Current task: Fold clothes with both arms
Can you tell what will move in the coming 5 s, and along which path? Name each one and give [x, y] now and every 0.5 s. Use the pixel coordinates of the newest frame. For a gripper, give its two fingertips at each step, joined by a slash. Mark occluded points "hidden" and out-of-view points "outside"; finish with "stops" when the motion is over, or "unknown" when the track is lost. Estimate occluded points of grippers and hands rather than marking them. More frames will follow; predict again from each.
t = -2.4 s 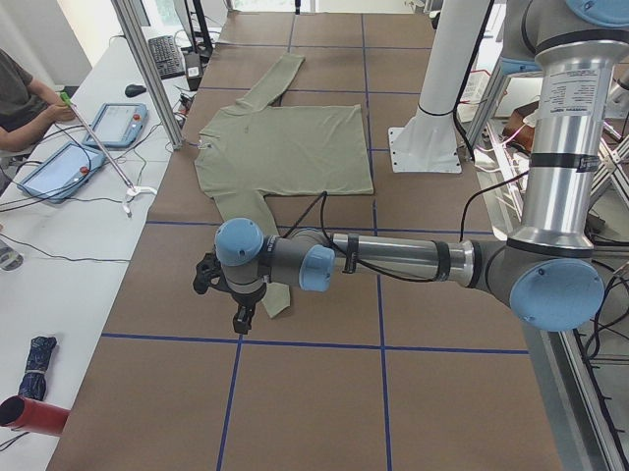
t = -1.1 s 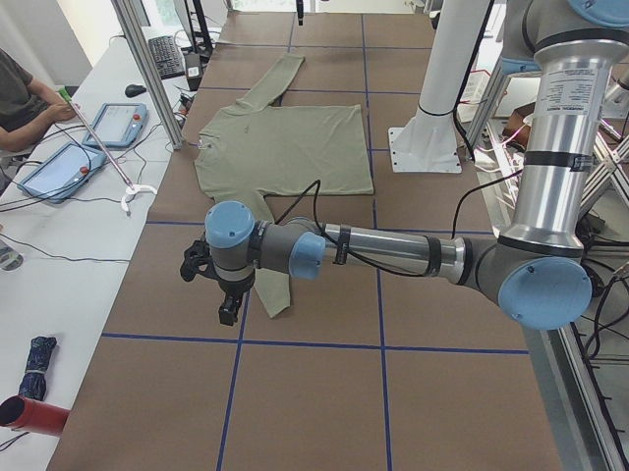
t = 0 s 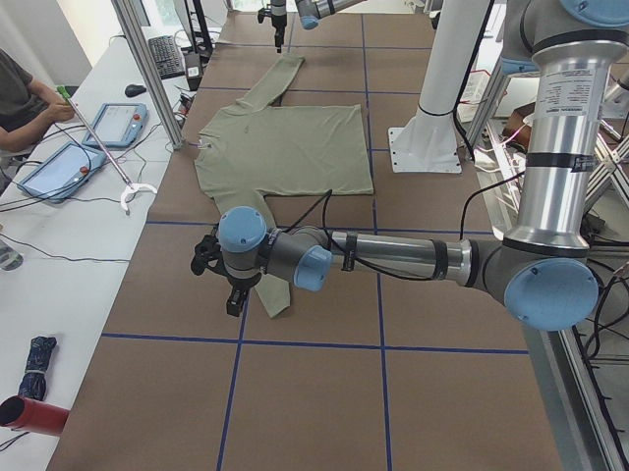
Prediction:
robot's left gripper: [239, 308]/[251, 276] [239, 307]/[252, 275] [239, 308]/[252, 276] [240, 309]/[252, 277] [240, 309]/[253, 277] [242, 307]/[254, 275] [244, 305]/[256, 272] [245, 306]/[256, 273] [245, 307]/[256, 275] [245, 307]/[257, 275] [250, 303]/[262, 271]
robot's right gripper: [280, 53]/[283, 45] [284, 54]/[288, 47] [285, 56]/[289, 49] [287, 56]/[290, 51] [288, 55]/[289, 55] [284, 54]/[284, 54] [286, 73]/[286, 73] [280, 112]/[280, 112] [272, 148]/[272, 148] [272, 166]/[273, 166] [269, 173]/[273, 165]

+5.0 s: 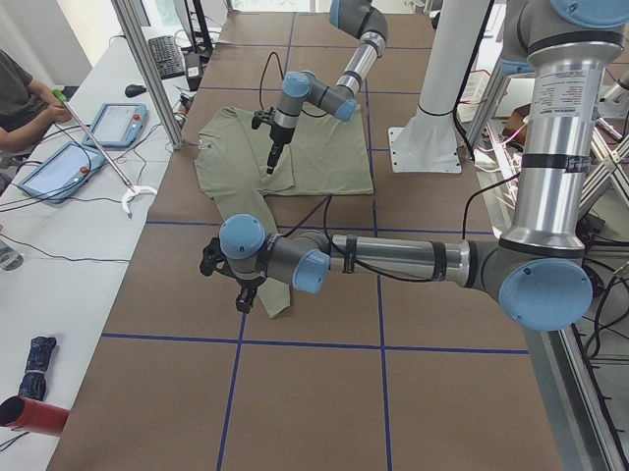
olive green long-sleeved shirt: [277, 164] [277, 164] [277, 164] [277, 164] [277, 164] [277, 163] [278, 161] [279, 159] [280, 156] [282, 151] [283, 151]
robot's left gripper: [250, 303]/[262, 272] [254, 297]/[262, 267] [253, 306]/[258, 279] [262, 316]/[265, 291] [271, 317]/[273, 296] [276, 316]/[278, 301] [277, 296]/[277, 295] [272, 209]/[272, 209] [268, 127]/[268, 127] [253, 91]/[253, 91] [252, 80]/[250, 71]
robot's right gripper: [269, 173]/[273, 165] [264, 159]/[271, 149] [270, 141]/[276, 132] [270, 136]/[276, 128] [265, 105]/[271, 99] [264, 92]/[269, 87] [264, 91]/[270, 86] [262, 71]/[268, 66] [263, 54]/[267, 48] [266, 49]/[270, 42] [269, 47]/[273, 40]

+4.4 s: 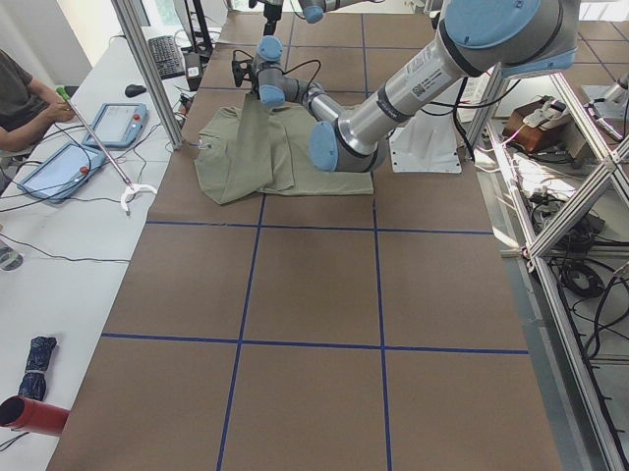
robot's left gripper: [254, 94]/[254, 93] [251, 80]/[250, 75] [275, 90]/[270, 69] [288, 109]/[284, 87] [290, 117]/[286, 96] [291, 119]/[286, 97] [290, 119]/[286, 98] [290, 119]/[286, 98] [290, 120]/[286, 99] [297, 134]/[292, 113] [337, 159]/[331, 141]
robot's right gripper: [266, 49]/[270, 42] [268, 46]/[272, 40] [279, 62]/[284, 56] [316, 94]/[323, 87] [346, 108]/[352, 100] [352, 109]/[358, 103] [353, 108]/[359, 103] [355, 108]/[360, 102] [359, 106]/[359, 106] [361, 104]/[362, 103] [369, 100]/[369, 100]

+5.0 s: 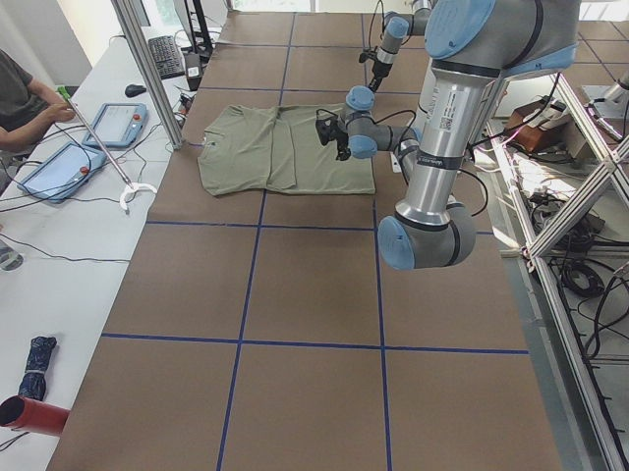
olive green long-sleeved shirt: [285, 150] [286, 150] [287, 149] [288, 149] [289, 148] [293, 148] [305, 146] [296, 149] [286, 150] [279, 151] [272, 151]
robot's left gripper: [337, 159]/[331, 141] [356, 178]/[351, 162] [367, 188]/[362, 174] [373, 193]/[367, 180] [374, 190]/[372, 187] [379, 185]/[379, 185] [402, 171]/[402, 170] [377, 141]/[377, 140] [315, 146]/[315, 145] [263, 174]/[263, 174] [245, 191]/[245, 191]
robot's right gripper: [369, 100]/[369, 100] [370, 100]/[370, 100] [370, 100]/[370, 100] [370, 100]/[370, 100] [370, 100]/[370, 100] [371, 99]/[371, 99] [381, 91]/[381, 91] [366, 79]/[367, 79] [319, 87]/[320, 87] [270, 91]/[270, 91] [248, 101]/[248, 101]

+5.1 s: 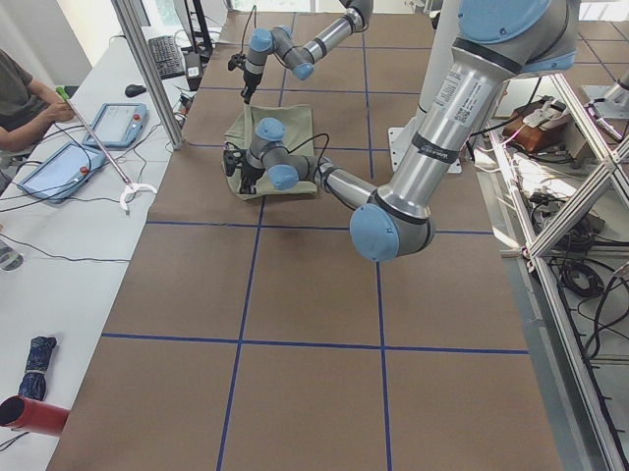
olive green long-sleeved shirt: [270, 151] [270, 151] [270, 151] [270, 151] [270, 151] [274, 150] [286, 144] [299, 139] [325, 133] [334, 131] [334, 131]
robot's left gripper: [243, 193]/[243, 192] [240, 194]/[239, 191] [239, 191]/[238, 183] [240, 190]/[239, 181] [240, 190]/[239, 182] [240, 191]/[239, 182] [240, 187]/[239, 178] [249, 175]/[248, 165] [278, 163]/[275, 152] [317, 164]/[310, 147] [327, 174]/[319, 160]
robot's right gripper: [247, 102]/[247, 102] [246, 103]/[246, 102] [265, 104]/[270, 98] [292, 106]/[299, 101] [298, 108]/[305, 104] [303, 107]/[306, 105] [313, 99]/[313, 99] [356, 94]/[356, 94] [400, 96]/[401, 95] [382, 94]/[390, 88] [361, 89]/[372, 83]

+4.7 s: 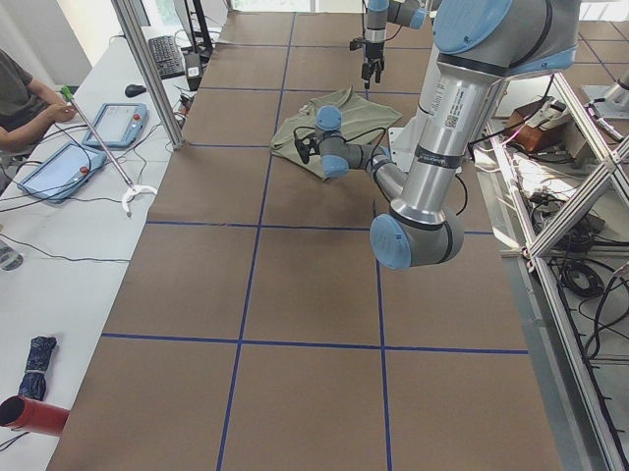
olive green long-sleeved shirt: [334, 131] [334, 131] [334, 131] [332, 131] [321, 137] [294, 148] [290, 150] [285, 151] stops
robot's left gripper: [325, 168]/[318, 153] [326, 178]/[319, 164] [326, 181]/[319, 168] [321, 178]/[320, 176] [284, 176]/[284, 176] [223, 162]/[222, 161] [230, 154]/[227, 148] [256, 160]/[250, 144] [260, 163]/[254, 147] stops
robot's right gripper: [368, 89]/[378, 84] [361, 90]/[371, 84] [360, 92]/[370, 86] [359, 95]/[369, 90] [356, 95]/[366, 90] [347, 90]/[358, 86] [339, 93]/[350, 90] [340, 116]/[346, 110] [347, 132]/[344, 123] [345, 132]/[344, 130] [343, 127]/[342, 126]

